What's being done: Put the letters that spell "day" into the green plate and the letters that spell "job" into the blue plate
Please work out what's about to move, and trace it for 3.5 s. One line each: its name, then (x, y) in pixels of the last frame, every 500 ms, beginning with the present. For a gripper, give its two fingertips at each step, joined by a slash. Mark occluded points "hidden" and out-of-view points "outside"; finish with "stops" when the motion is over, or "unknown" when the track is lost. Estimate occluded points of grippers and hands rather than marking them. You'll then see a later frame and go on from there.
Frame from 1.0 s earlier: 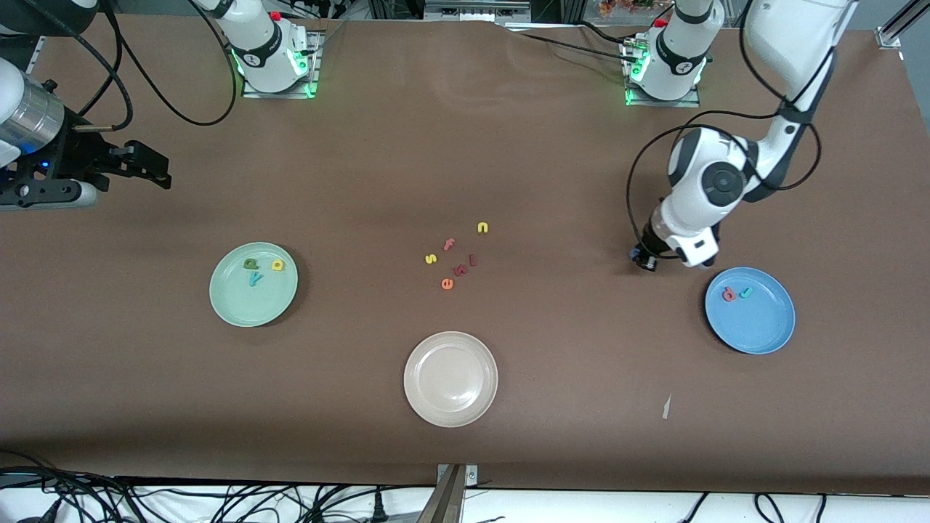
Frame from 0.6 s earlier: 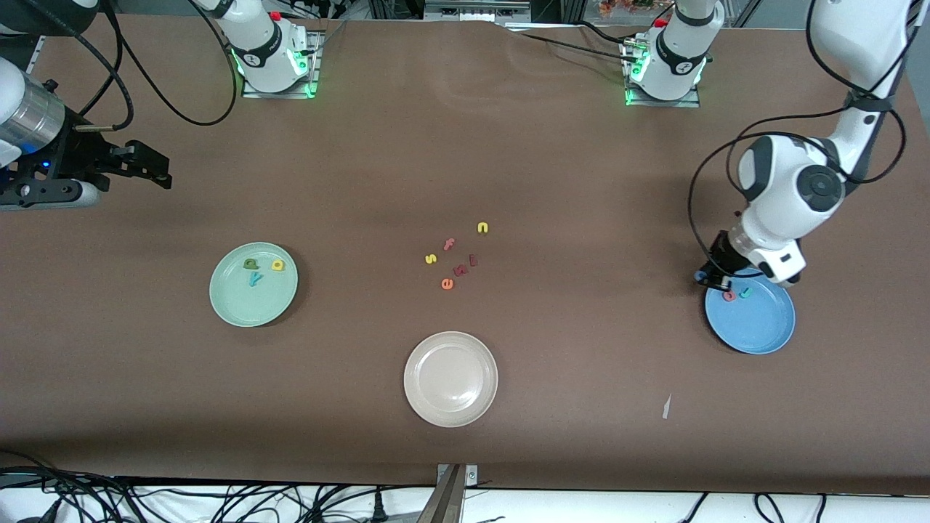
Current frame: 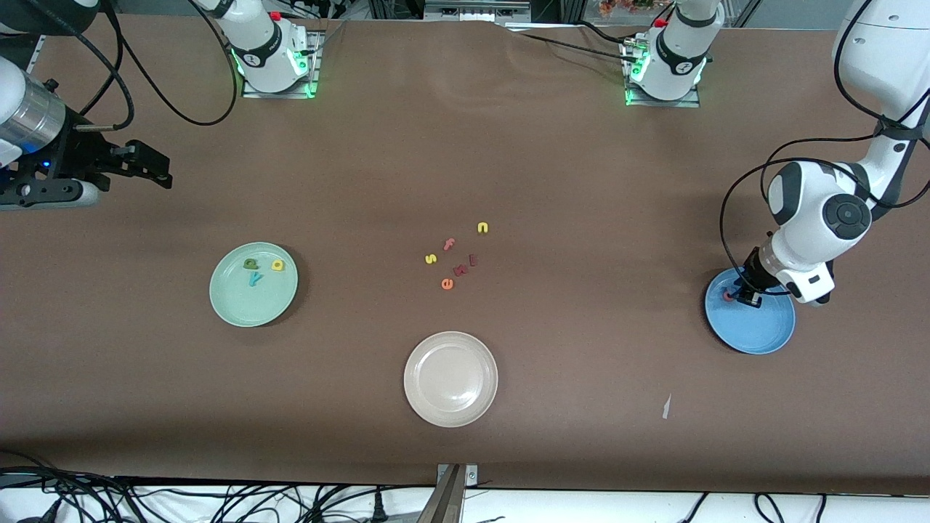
robot's left gripper: (736, 296)/(739, 284) (743, 307)/(751, 273) (761, 291)/(777, 257) (758, 255)/(792, 227) (761, 223)/(808, 205) (780, 199)/(837, 193) stops

